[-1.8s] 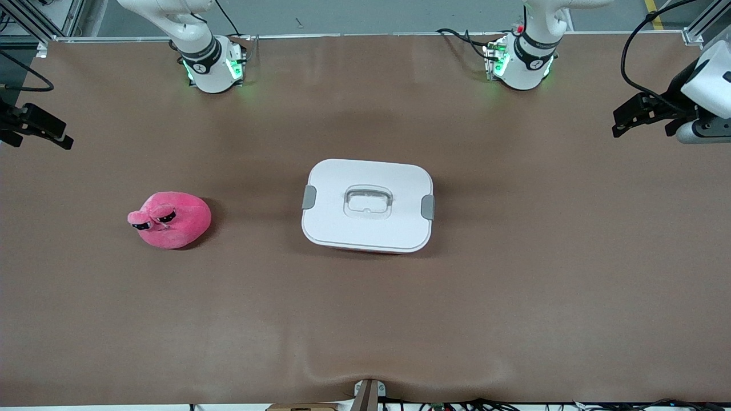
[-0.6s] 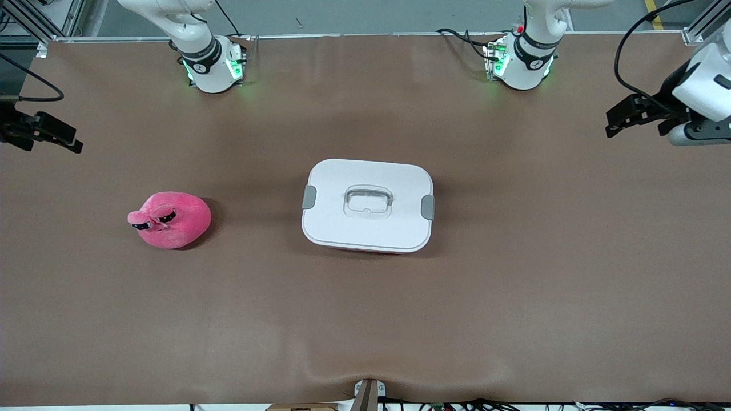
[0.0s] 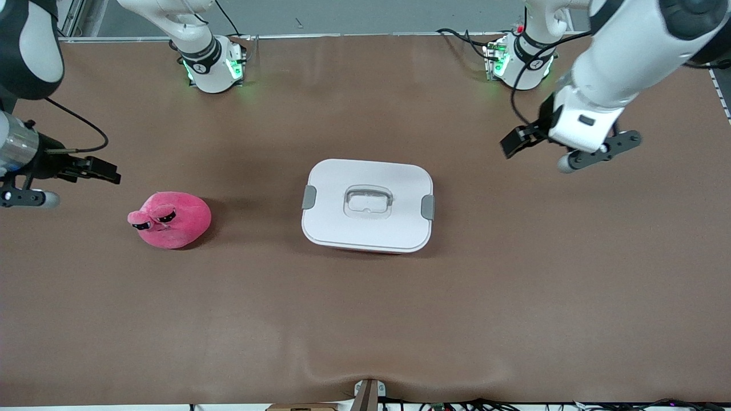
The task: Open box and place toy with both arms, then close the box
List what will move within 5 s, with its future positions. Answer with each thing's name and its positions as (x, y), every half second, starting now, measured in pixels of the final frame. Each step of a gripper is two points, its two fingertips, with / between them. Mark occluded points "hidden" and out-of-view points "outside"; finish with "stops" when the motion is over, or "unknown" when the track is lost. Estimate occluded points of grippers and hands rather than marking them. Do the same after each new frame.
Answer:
white box lid with grey clips: (368, 204) (368, 204) (368, 204) (368, 204) (368, 204) (368, 204) (368, 203) (367, 203) (389, 203) (431, 204) (472, 202)
robot's left gripper: (509, 154)/(548, 139) (418, 181)/(444, 155) (371, 195)/(386, 167) (363, 201)/(371, 173) (365, 205)/(369, 179) (365, 202)/(367, 184) (365, 196)/(366, 194) (365, 197)/(365, 195) (362, 197)/(363, 195) (404, 201)/(404, 199) (481, 194)/(482, 191)
robot's right gripper: (76, 178)/(116, 179) (97, 187)/(134, 189) (115, 195)/(149, 197) (133, 204)/(163, 202) (139, 212)/(168, 206) (144, 211)/(165, 207) (152, 208)/(155, 207) (140, 209)/(142, 208) (131, 209)/(133, 208) (130, 209)/(132, 208) (148, 202)/(150, 200)

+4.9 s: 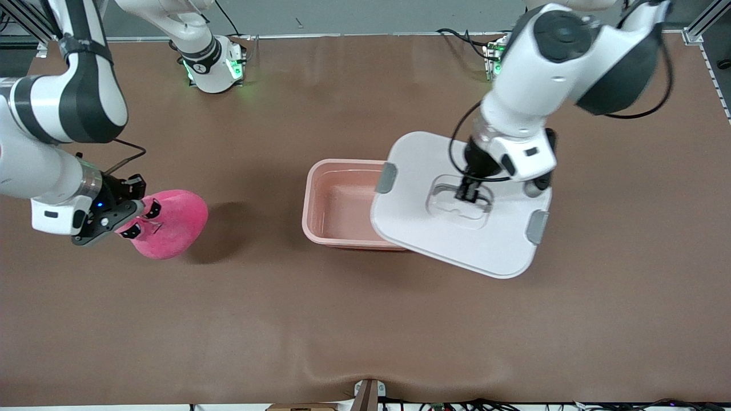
white box lid with grey clips: (461, 204) (497, 197) (532, 189) (565, 181) (564, 180) (563, 179) (562, 179) (560, 178) (559, 178) (530, 178) (468, 187)
pink plush toy: (167, 224) (209, 212) (250, 200) (291, 189) (299, 194) (306, 197) (311, 191) (333, 197) (368, 208) (374, 209) (376, 209)
robot's left gripper: (458, 198)/(458, 195) (524, 183)/(526, 181) (560, 179)/(561, 177) (561, 176)/(563, 174) (558, 175)/(560, 173) (557, 174)/(559, 172) (556, 174)/(558, 171) (554, 173)/(556, 171) (553, 173)/(555, 171) (539, 171)/(541, 169) (454, 187)/(455, 184)
robot's right gripper: (138, 206)/(140, 204) (185, 196)/(187, 194) (231, 184)/(232, 182) (274, 163)/(275, 161) (302, 157)/(302, 155) (303, 166)/(304, 165) (305, 166)/(305, 164) (310, 167)/(311, 163) (311, 170)/(314, 159) (294, 184)/(305, 153) (212, 204)/(239, 171)

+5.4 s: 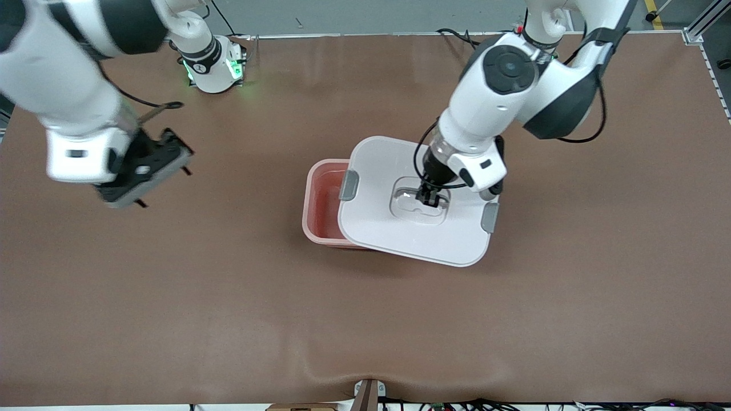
white box lid with grey clips: (418, 201) (401, 202) (384, 204) (368, 205) stops
robot's left gripper: (418, 199)/(418, 196) (386, 203)/(386, 200) (367, 199)/(367, 196) stops
robot's right gripper: (143, 202)/(184, 173) (86, 167)/(136, 155) (18, 157)/(68, 156) (14, 142)/(63, 145) stops

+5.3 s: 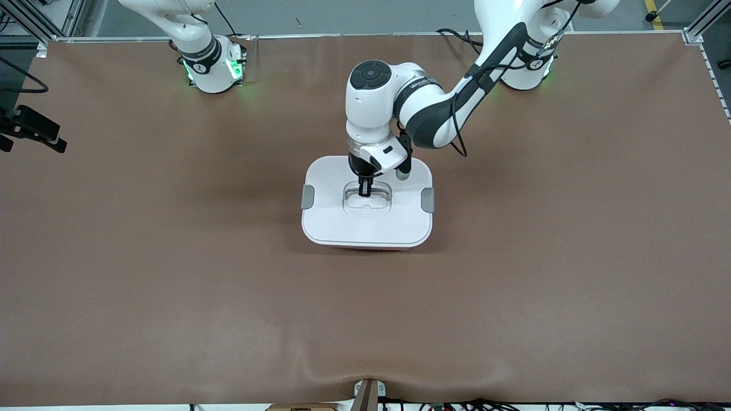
robot's left gripper: (364, 195)/(364, 193) (365, 196)/(365, 194) (365, 197)/(365, 195) (365, 197)/(365, 195) (364, 196)/(364, 194) (366, 204)/(367, 190) (374, 208)/(379, 179) (429, 220)/(443, 187) (506, 216)/(531, 186) (577, 175)/(614, 152) (627, 119)/(675, 111)

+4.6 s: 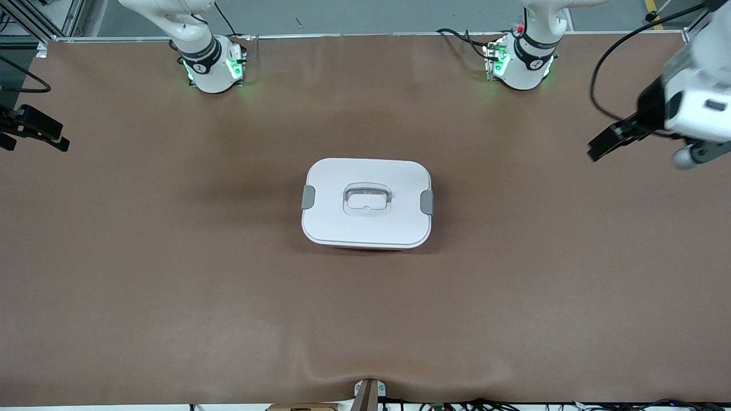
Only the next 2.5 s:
robot's left gripper: (594, 156)/(635, 137) (629, 109)/(678, 104) (627, 99)/(676, 95) (626, 98)/(680, 94) (627, 104)/(679, 97) (623, 103)/(675, 99)

